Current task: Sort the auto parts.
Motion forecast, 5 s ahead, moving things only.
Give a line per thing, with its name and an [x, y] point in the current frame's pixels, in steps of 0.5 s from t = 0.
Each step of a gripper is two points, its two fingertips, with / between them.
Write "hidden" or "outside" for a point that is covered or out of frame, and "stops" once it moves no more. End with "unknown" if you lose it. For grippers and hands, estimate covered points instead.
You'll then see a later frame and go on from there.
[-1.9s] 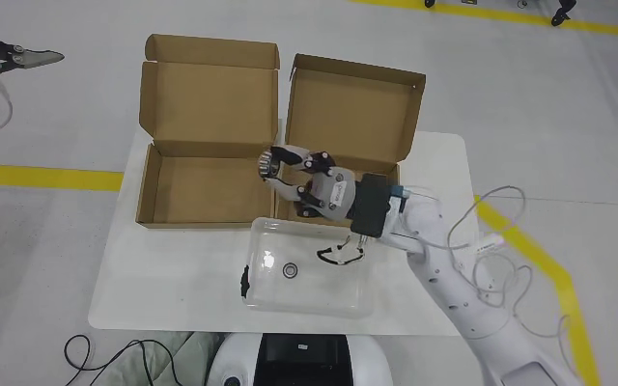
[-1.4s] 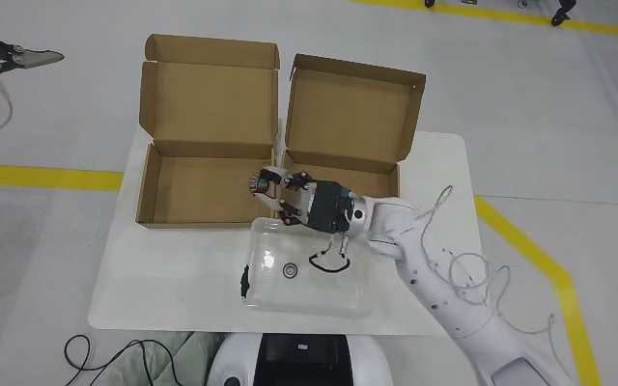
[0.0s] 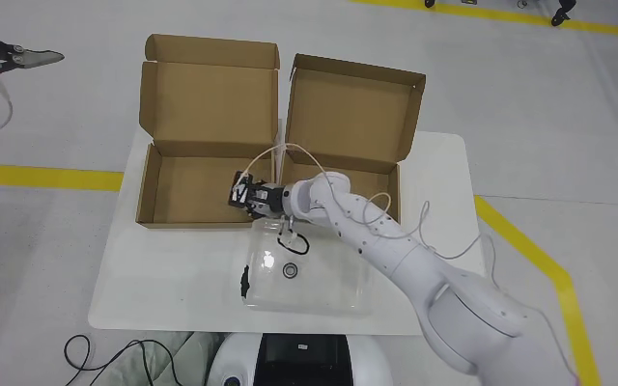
small tapered roller bearing: [290, 270] [290, 270] [290, 270] [290, 270] [290, 270] [290, 270] [290, 270] [290, 270] hidden hidden [283, 259]
robot's right gripper: [235, 202]/[236, 198] [235, 204]/[238, 195] [227, 203]/[232, 181] [216, 205]/[221, 179] [235, 235]/[237, 206] [273, 273]/[275, 242] [286, 286]/[286, 258] [286, 287]/[286, 260] [288, 287]/[287, 258] [285, 278]/[284, 264] [279, 266]/[279, 261]

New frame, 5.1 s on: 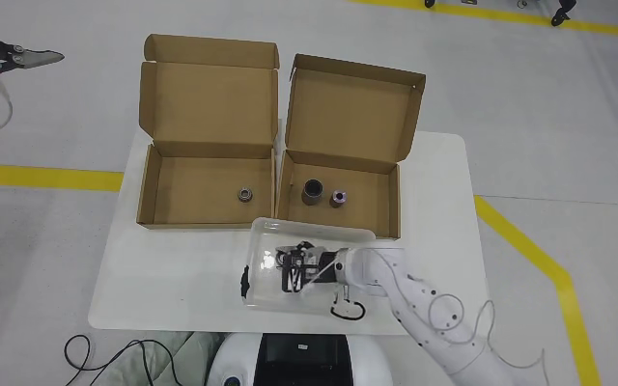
small tapered roller bearing: [283, 259] [279, 244] [275, 224] [276, 190] [271, 171] [269, 172] [261, 190] [254, 195] [249, 192] hidden hidden
robot's right gripper: [278, 265]/[278, 259] [273, 252]/[274, 246] [270, 232]/[271, 225] [273, 202]/[274, 193] [266, 181]/[268, 171] [264, 180]/[266, 171] [256, 201]/[256, 193] [249, 203]/[250, 197] [240, 198]/[241, 192] [239, 191]/[240, 186] [236, 193]/[237, 188]

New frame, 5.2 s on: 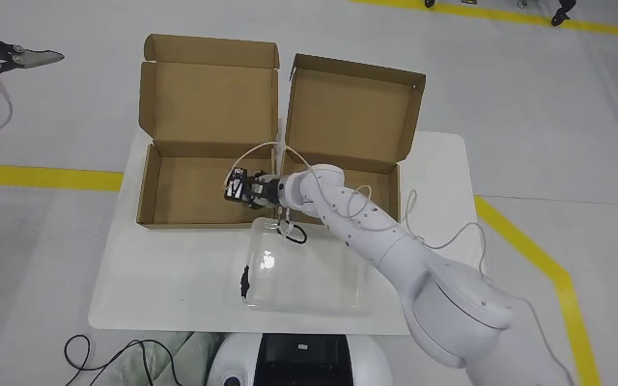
robot's right gripper: [238, 192]/[239, 188] [236, 203]/[245, 170] [226, 201]/[236, 157] [226, 209]/[240, 150] [261, 213]/[286, 153] [320, 209]/[361, 157] [359, 213]/[408, 169] [395, 223]/[455, 188] [433, 240]/[504, 215] [438, 243]/[509, 218] [438, 243]/[509, 218]

